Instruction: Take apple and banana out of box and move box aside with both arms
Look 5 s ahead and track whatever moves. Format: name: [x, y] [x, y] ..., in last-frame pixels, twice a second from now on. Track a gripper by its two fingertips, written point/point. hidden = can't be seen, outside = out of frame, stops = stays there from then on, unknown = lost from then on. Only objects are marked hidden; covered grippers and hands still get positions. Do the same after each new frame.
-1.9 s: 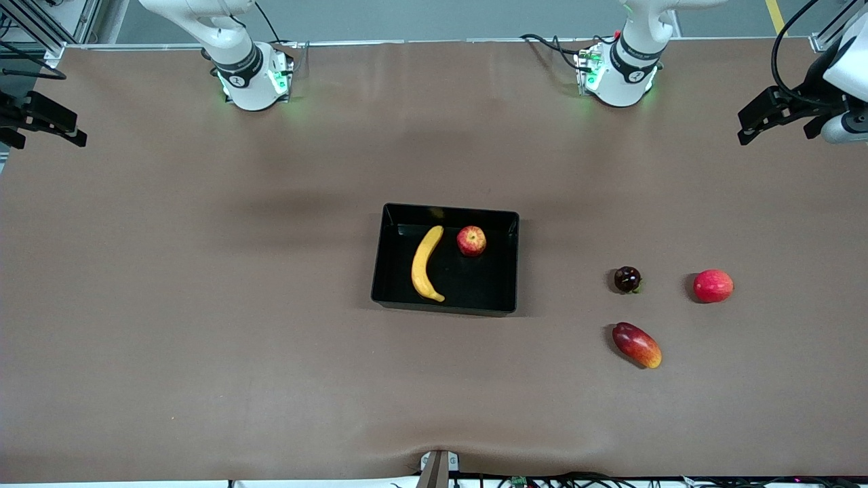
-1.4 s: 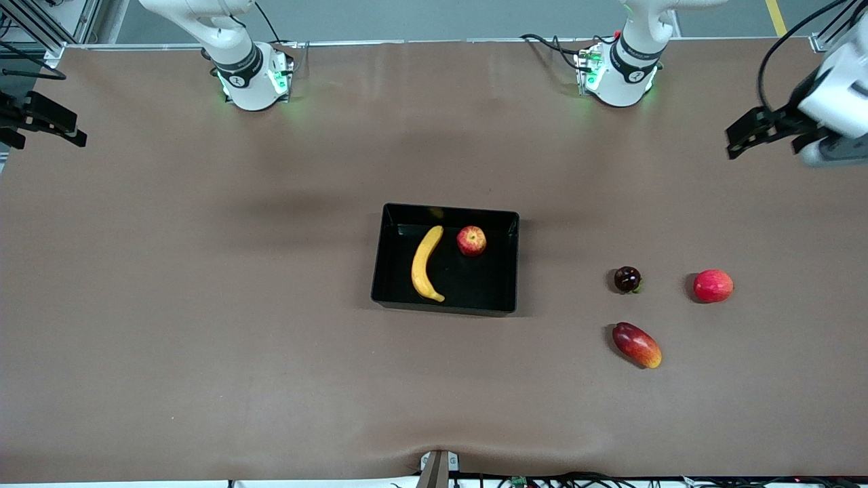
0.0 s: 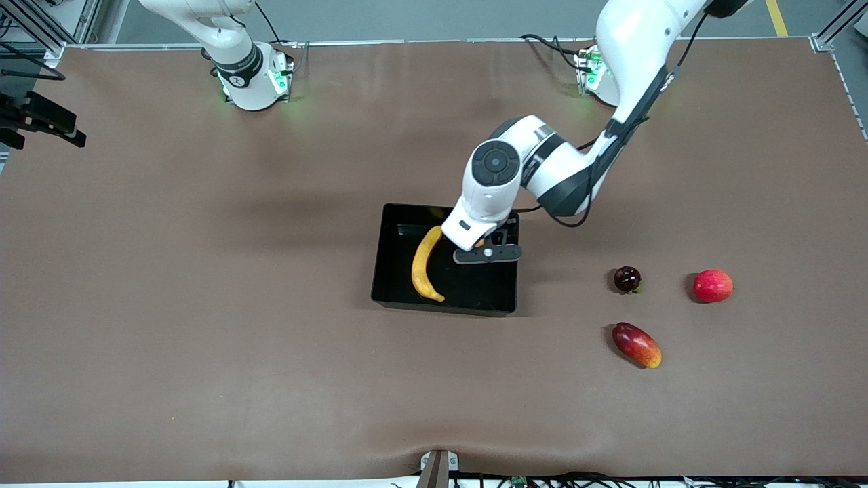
red-yellow apple: [471, 240] [471, 240] [471, 240] [471, 240] [490, 249] [558, 267] [642, 288] [694, 312] [721, 333] [708, 343] [701, 346]
robot's left gripper: [458, 240]/[497, 238] [447, 237]/[483, 237] [452, 238]/[488, 239] [455, 240]/[480, 241] [463, 246]/[492, 245] [544, 257]/[579, 259] [646, 275]/[681, 280] [710, 305]/[742, 313] [713, 329]/[743, 339] [699, 336]/[728, 346] [692, 339]/[721, 349]

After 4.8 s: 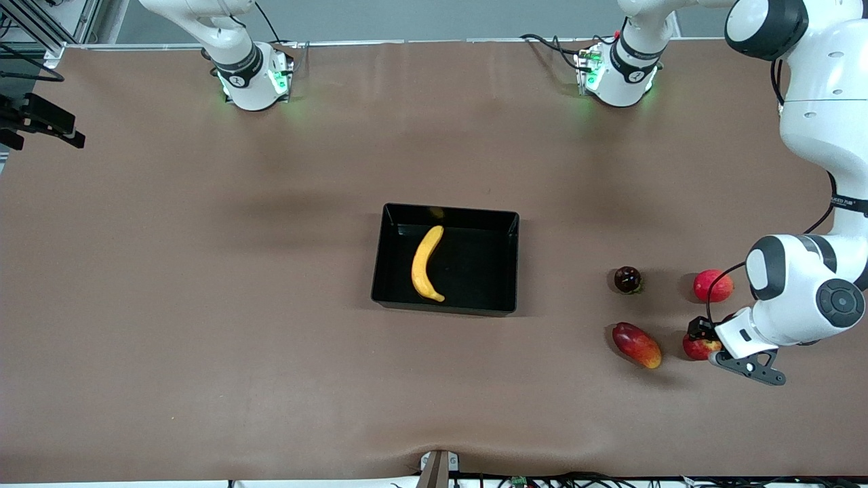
robot's left gripper: [693, 338]/[721, 348] [694, 341]/[733, 353] [688, 332]/[732, 342] [625, 297]/[670, 301] [516, 262]/[559, 260] [448, 255]/[487, 255] [420, 259]/[457, 261] [410, 260]/[446, 263] [411, 260]/[445, 263] [408, 259]/[442, 262] [413, 264]/[432, 266]
robot's right gripper: [24, 145]/[82, 143] [24, 145]/[82, 143] [24, 145]/[82, 143] [24, 145]/[82, 143] [24, 145]/[82, 143] [25, 145]/[82, 144] [26, 147]/[83, 145] [38, 171]/[93, 169] [48, 200]/[102, 198] [76, 227]/[126, 224] [118, 251]/[163, 247]

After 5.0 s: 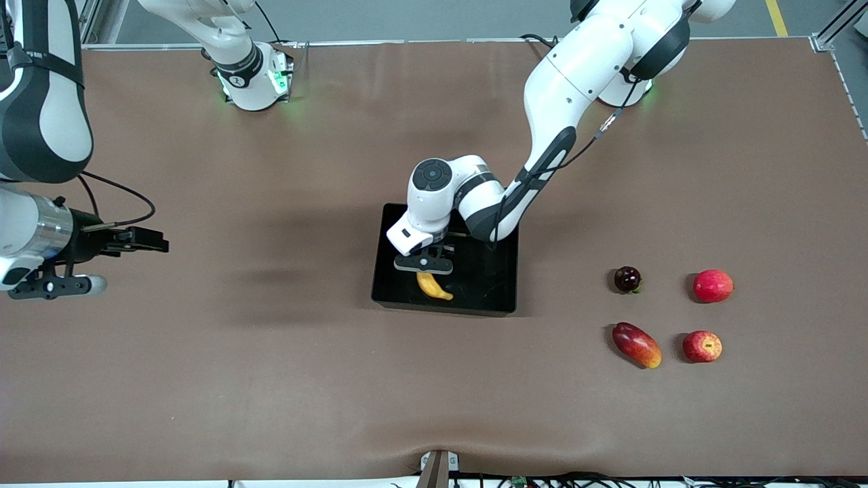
yellow banana: [429, 264] [433, 270] [456, 273] [525, 290] [616, 300] [654, 303] [675, 304] [670, 304] stops
black box: [446, 259] [446, 259] [446, 259] [446, 259] [446, 259] [446, 259] [444, 259] [429, 264] [383, 274] [307, 280] [240, 279]
robot's left gripper: [413, 265]/[431, 267] [419, 269]/[433, 271] [435, 267]/[450, 268] [512, 279]/[529, 283] [622, 284]/[639, 290] [671, 287]/[686, 293] [663, 295]/[677, 301] [655, 294]/[667, 300] [651, 294]/[669, 303] [666, 293]/[703, 310] [707, 282]/[752, 295]
robot's right gripper: [120, 251]/[165, 247] [154, 248]/[194, 246] [213, 241]/[255, 241] [281, 249]/[322, 252] [340, 251]/[378, 255] [368, 247]/[399, 250] [378, 251]/[382, 251] [368, 255]/[370, 255] [317, 259]/[319, 260] [238, 264]/[241, 265] [161, 266]/[163, 267]

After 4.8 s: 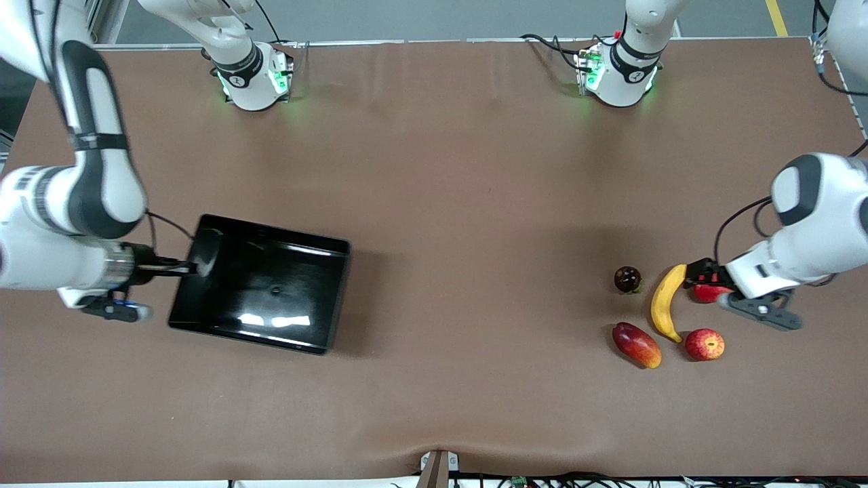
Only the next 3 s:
black box: [260, 283] [204, 271] [182, 264] [187, 262] stops
robot's left gripper: [688, 285]/[729, 300] [731, 269]/[781, 277] [756, 252]/[810, 250] [775, 241]/[832, 236] [773, 219]/[834, 213] [756, 203]/[821, 198] [744, 183]/[806, 178]
robot's right gripper: [191, 268]/[193, 268] [121, 258]/[123, 259] [117, 253]/[119, 253] [123, 254]/[129, 254] [88, 271]/[120, 270] [24, 312]/[73, 304] [53, 278]/[107, 272]

